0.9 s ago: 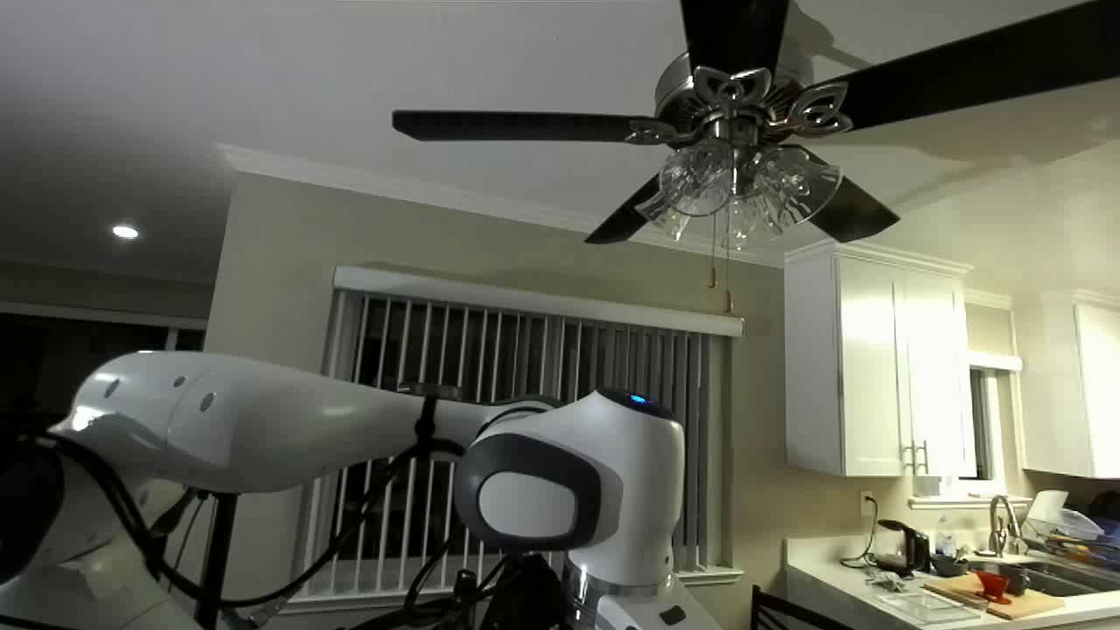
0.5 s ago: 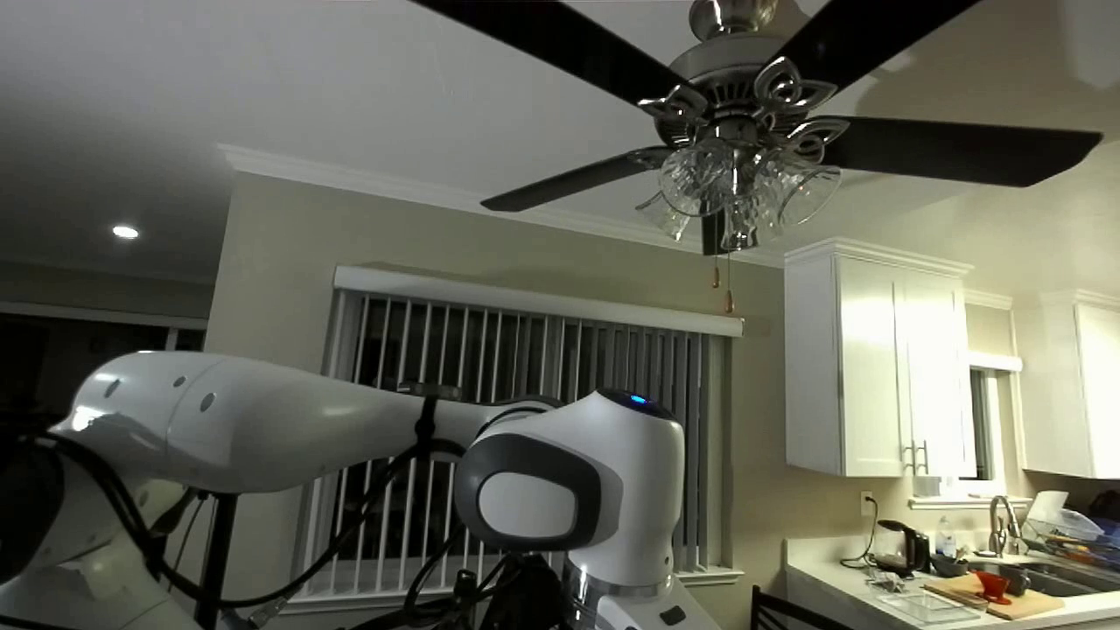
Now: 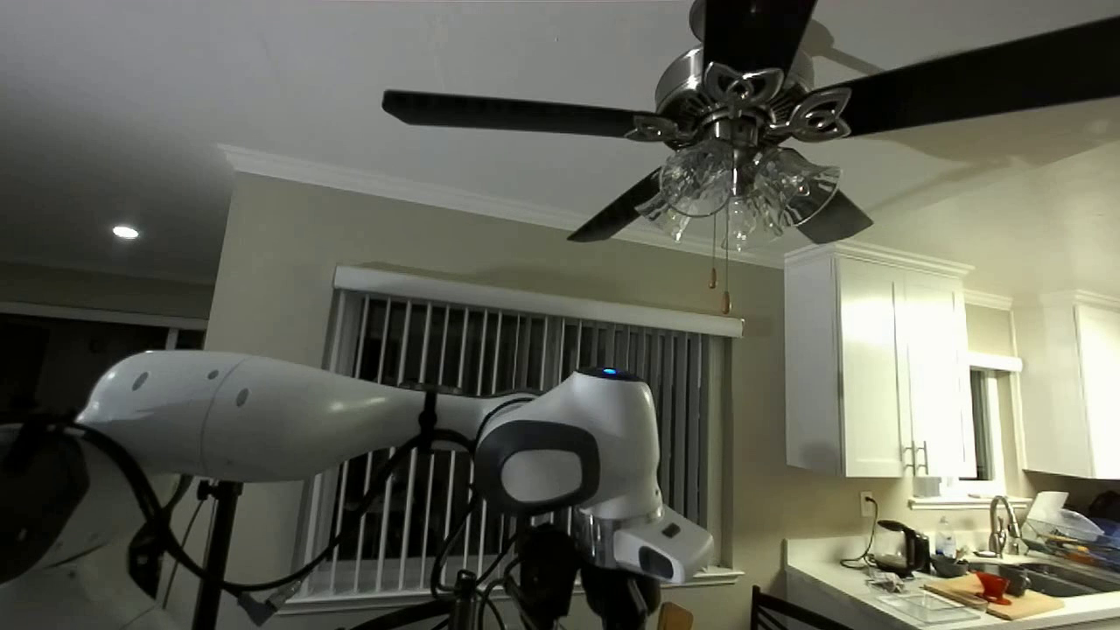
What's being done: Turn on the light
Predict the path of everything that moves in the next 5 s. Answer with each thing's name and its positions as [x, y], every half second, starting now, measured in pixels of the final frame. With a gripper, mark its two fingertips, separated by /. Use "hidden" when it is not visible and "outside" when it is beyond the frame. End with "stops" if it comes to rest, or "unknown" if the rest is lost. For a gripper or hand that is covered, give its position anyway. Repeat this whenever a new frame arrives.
gripper: outside [668, 575]/[634, 547] [692, 453]/[656, 442] [708, 391]/[671, 383] [706, 338]/[670, 337] [728, 308]/[692, 313] [738, 299]/[704, 307] [750, 296]/[730, 302] [748, 295]/[742, 297] [754, 303]/[748, 305] [763, 308]/[752, 311]

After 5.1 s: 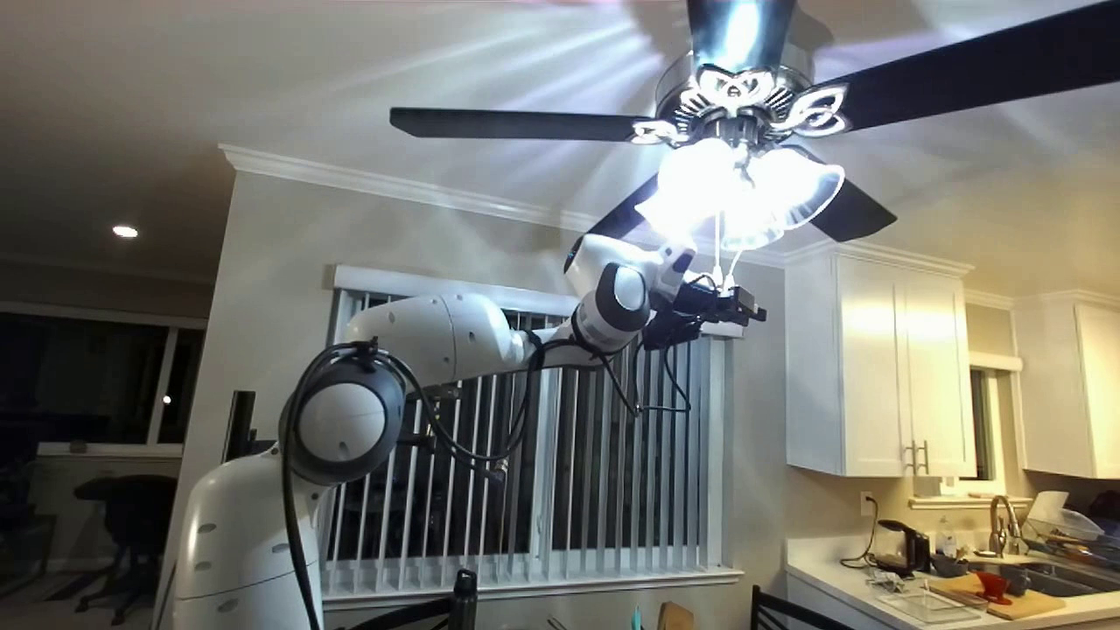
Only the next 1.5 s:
gripper: [764, 315]/[749, 320] [783, 370]/[752, 374] [802, 417]/[766, 417] [801, 419]/[765, 419]

